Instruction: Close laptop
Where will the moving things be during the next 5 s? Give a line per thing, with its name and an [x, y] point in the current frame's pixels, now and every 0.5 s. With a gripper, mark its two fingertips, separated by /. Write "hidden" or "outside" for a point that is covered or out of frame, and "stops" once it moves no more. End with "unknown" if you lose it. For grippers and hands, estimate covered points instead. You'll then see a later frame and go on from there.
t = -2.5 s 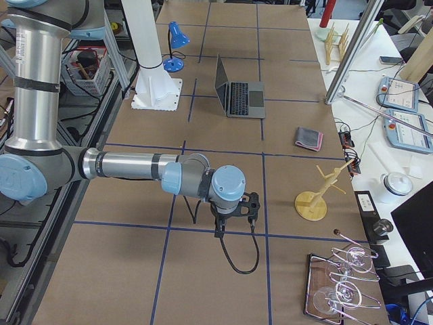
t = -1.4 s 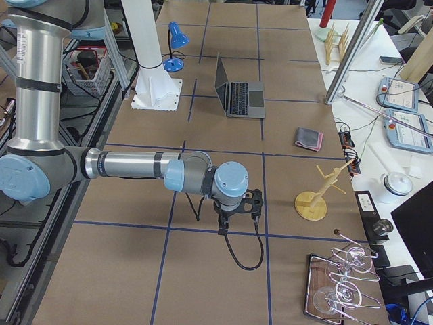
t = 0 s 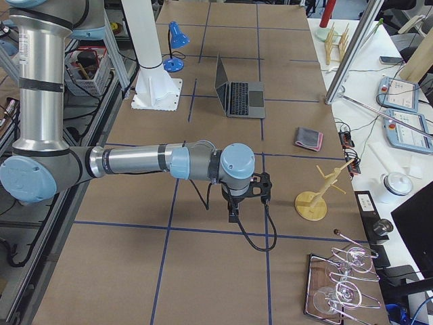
robot's left gripper: outside outside [242, 4]/[243, 6] [233, 25]/[234, 26] [221, 39]/[221, 39] [217, 43]/[217, 43] [211, 49]/[211, 49] [211, 56]/[211, 56] [212, 59]/[212, 59] [212, 62]/[212, 62] [212, 63]/[212, 63]
robot's right gripper: [233, 192]/[232, 216] [236, 185]/[237, 210] [240, 165]/[240, 188] [236, 128]/[234, 148] [231, 112]/[230, 118] [215, 97]/[215, 97] [204, 82]/[204, 82] [200, 85]/[200, 85] [205, 85]/[205, 85] [210, 86]/[210, 86] [222, 81]/[222, 81]

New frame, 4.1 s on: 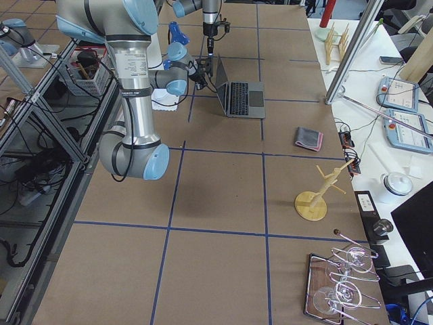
robot's left gripper: [212, 60]/[212, 60] [212, 63]/[212, 63] [212, 64]/[212, 64] [218, 65]/[218, 65] [231, 66]/[231, 66] [239, 67]/[239, 67] [242, 71]/[242, 71] [247, 74]/[247, 74] [249, 76]/[249, 76] [252, 83]/[252, 83] [254, 86]/[254, 86]
robot's right gripper: [206, 85]/[206, 85] [212, 85]/[212, 85] [224, 80]/[224, 80] [230, 81]/[230, 81] [233, 82]/[233, 82] [236, 87]/[236, 87] [241, 90]/[241, 90] [247, 93]/[247, 93] [254, 99]/[254, 99] [257, 99]/[257, 99] [259, 97]/[259, 97]

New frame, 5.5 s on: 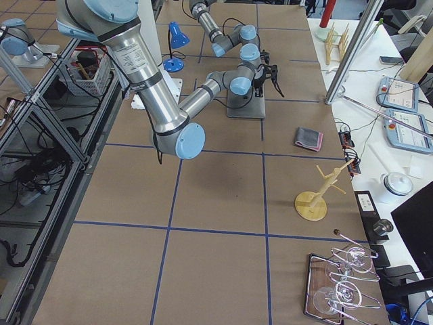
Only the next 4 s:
robot's left gripper: [255, 86]/[255, 87] [259, 73]/[261, 78] [261, 45]/[262, 51] [258, 16]/[257, 23] outside/[251, 4] outside outside stops
robot's right gripper: [261, 94]/[261, 96] [263, 90]/[262, 103] [255, 105]/[257, 120] [245, 142]/[251, 159] [239, 183]/[245, 205] [236, 200]/[240, 223] [234, 203]/[237, 227] [233, 205]/[234, 229] [233, 203]/[233, 227]

